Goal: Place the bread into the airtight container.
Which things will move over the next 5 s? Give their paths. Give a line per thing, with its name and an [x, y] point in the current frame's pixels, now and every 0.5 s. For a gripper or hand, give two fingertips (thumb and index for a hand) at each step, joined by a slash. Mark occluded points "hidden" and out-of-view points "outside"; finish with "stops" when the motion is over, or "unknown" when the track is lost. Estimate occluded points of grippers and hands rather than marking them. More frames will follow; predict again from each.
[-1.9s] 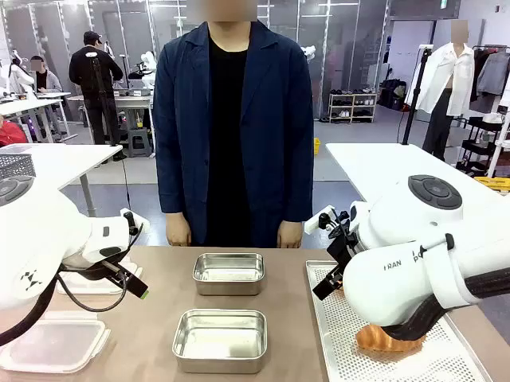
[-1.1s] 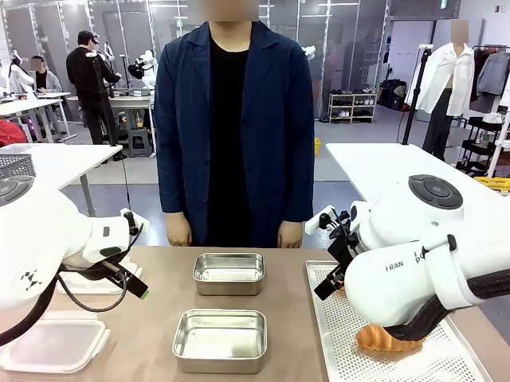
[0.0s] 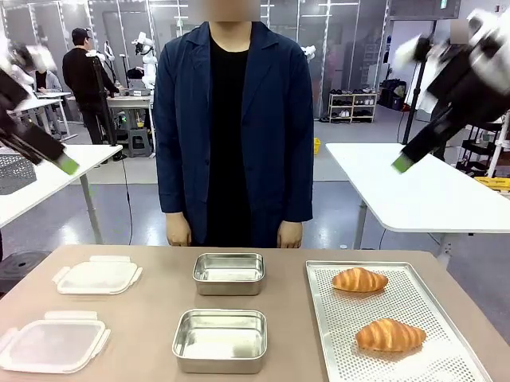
robot's left gripper: [84, 178]/[55, 167] outside outside stops
robot's right gripper: [425, 148]/[396, 169] outside/[487, 104] outside outside [508, 86]/[508, 128] [425, 178]/[441, 215] [407, 254]/[424, 290] [402, 270]/[418, 306] [401, 271]/[417, 307] [398, 287]/[414, 322] [396, 303]/[410, 336]

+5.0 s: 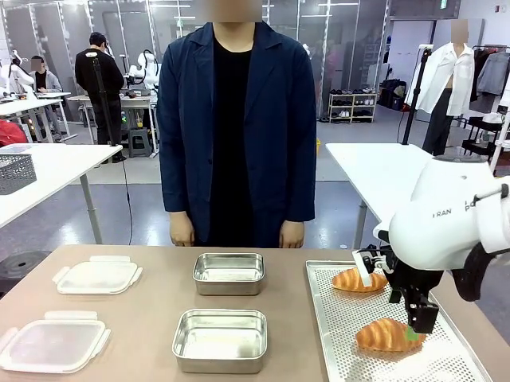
larger golden croissant: [390, 335] [390, 335] [390, 335] [389, 332] [386, 322] [355, 304] [297, 294] [260, 310] [223, 326] [222, 329] [225, 349]
hand on the left: [194, 241]/[190, 248] [193, 242]/[188, 249] [192, 242]/[187, 250] [191, 243]/[186, 250] [191, 242]/[186, 249] [190, 242]/[186, 249] [191, 241]/[187, 248] [193, 241]/[189, 248] [196, 240]/[191, 248] [210, 240]/[205, 248] [221, 240]/[215, 248]
hand on the right: [280, 244]/[285, 251] [279, 245]/[284, 251] [279, 245]/[283, 251] [278, 245]/[283, 251] [278, 245]/[283, 251] [278, 245]/[283, 251] [279, 245]/[284, 252] [282, 246]/[287, 252] [284, 246]/[289, 252] [297, 246]/[302, 253] [304, 246]/[308, 253]
robot's right gripper: [396, 303]/[410, 336] [392, 318]/[405, 350] [386, 322]/[398, 354] [384, 329]/[391, 348] [385, 325]/[390, 340] [361, 295]/[363, 310] [277, 285]/[276, 300] [227, 300]/[223, 314] [224, 319]/[219, 333] [225, 319]/[216, 341] [227, 311]/[214, 340]

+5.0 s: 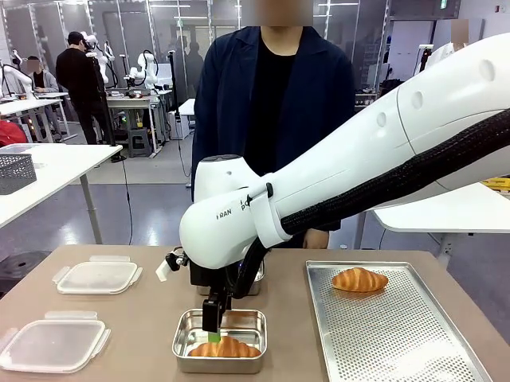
large clear plastic lid: [53, 344] [53, 344] [53, 344] [53, 344] [53, 344] [53, 344] [72, 300] [148, 245] [201, 281] [219, 322] [220, 334]
hand on the left: [221, 240]/[215, 248] [207, 240]/[202, 248] [194, 241]/[190, 248] [180, 242]/[174, 249] [131, 260]/[123, 270] [33, 307]/[23, 321] [22, 285]/[15, 297] [99, 241]/[95, 255] [155, 279]/[145, 290] [175, 321]/[162, 330] [187, 325]/[183, 346]
hand on the right: [304, 246]/[308, 253] [293, 246]/[297, 253] [281, 246]/[286, 252] [262, 245]/[267, 251] [215, 259]/[221, 269] [132, 297]/[142, 318] [126, 282]/[121, 299] [195, 232]/[199, 239] [248, 274]/[255, 282] [268, 320]/[274, 331] [260, 325]/[257, 346]
robot's right gripper: [227, 311]/[214, 340] [226, 311]/[214, 340] [226, 311]/[214, 340] [238, 292]/[226, 321] [313, 253]/[299, 280] [393, 250]/[389, 280] [410, 260]/[412, 292] [403, 245]/[405, 274] [359, 233]/[363, 260] [489, 242]/[483, 266] outside

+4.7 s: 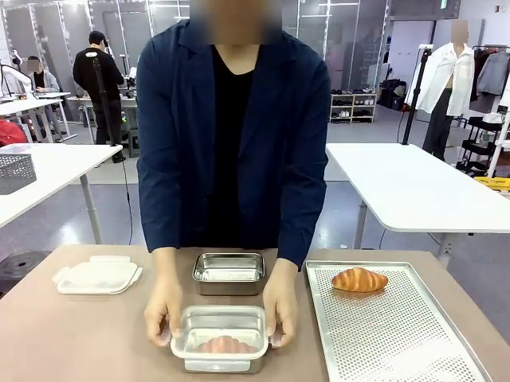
hand on the left: [176, 333]/[163, 343] [194, 320]/[196, 349] [213, 306]/[228, 354] [200, 327]/[183, 373] [166, 296]/[154, 327] [172, 229]/[165, 238] [184, 239]/[179, 246] [216, 237]/[212, 244] [218, 231]/[215, 237] [224, 238]/[221, 244] [190, 237]/[187, 243]
hand on the right: [269, 333]/[276, 345] [253, 319]/[245, 346] [237, 305]/[214, 348] [254, 351]/[251, 377] [291, 296]/[308, 326] [331, 221]/[325, 230] [285, 230]/[285, 238] [290, 243]/[295, 249] [309, 239]/[311, 247] [300, 240]/[302, 248] [280, 241]/[284, 248]
robot's right gripper: outside outside outside outside outside outside [507, 204]/outside [412, 213]/[426, 242] [378, 240]/[388, 268] [370, 246]/[379, 274] [371, 245]/[379, 273]

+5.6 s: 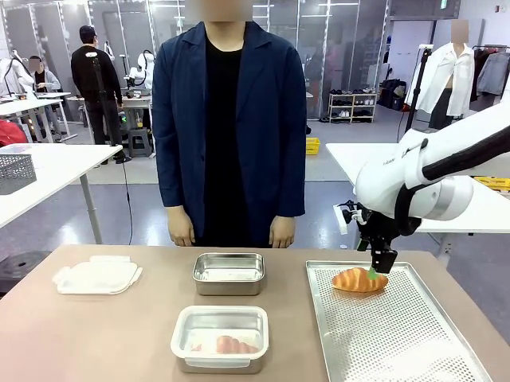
smaller golden croissant: [359, 280] [359, 280] [359, 280] [360, 279] [361, 274] [363, 269] [347, 258] [320, 242] [269, 238] [252, 247] [235, 257]
hand on the left: [194, 241]/[190, 247] [183, 241]/[178, 248] [191, 243]/[186, 249] stops
robot's right gripper: [361, 252]/[370, 278] [358, 258]/[364, 282] [358, 262]/[363, 284] [357, 270]/[362, 291] [357, 279]/[361, 294] [359, 279]/[360, 286] [359, 258]/[359, 263] [316, 249]/[316, 254] [271, 245]/[271, 250] [245, 257]/[244, 262] [231, 265]/[230, 270]

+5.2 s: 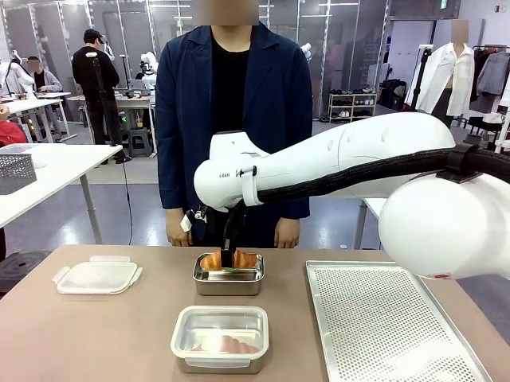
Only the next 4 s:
smaller golden croissant: [228, 260] [228, 267] [227, 274] [227, 279] stops
small clear plastic lid: [98, 276] [98, 276] [98, 276] [98, 276] [98, 276] [98, 276] [98, 276] [98, 276] [116, 260]
hand on the left: [191, 243]/[186, 248] [191, 242]/[187, 248] [191, 242]/[187, 248] [191, 242]/[187, 248] [191, 241]/[186, 248] [186, 241]/[181, 247] [169, 240]/[163, 246] [101, 246]/[96, 256] [80, 244]/[75, 254]
hand on the right: [275, 244]/[280, 251] [274, 244]/[279, 251] [274, 244]/[278, 251] [273, 243]/[278, 250] [272, 242]/[276, 249] [267, 242]/[271, 249] [250, 243]/[253, 250] [185, 243]/[187, 257] [163, 239]/[158, 254]
robot's right gripper: [231, 266]/[229, 273] [232, 259]/[229, 271] [234, 252]/[229, 270] [236, 251]/[231, 269] [235, 252]/[230, 269] [235, 252]/[230, 269] [251, 235]/[246, 253] [307, 205]/[298, 223] [395, 182]/[378, 199]

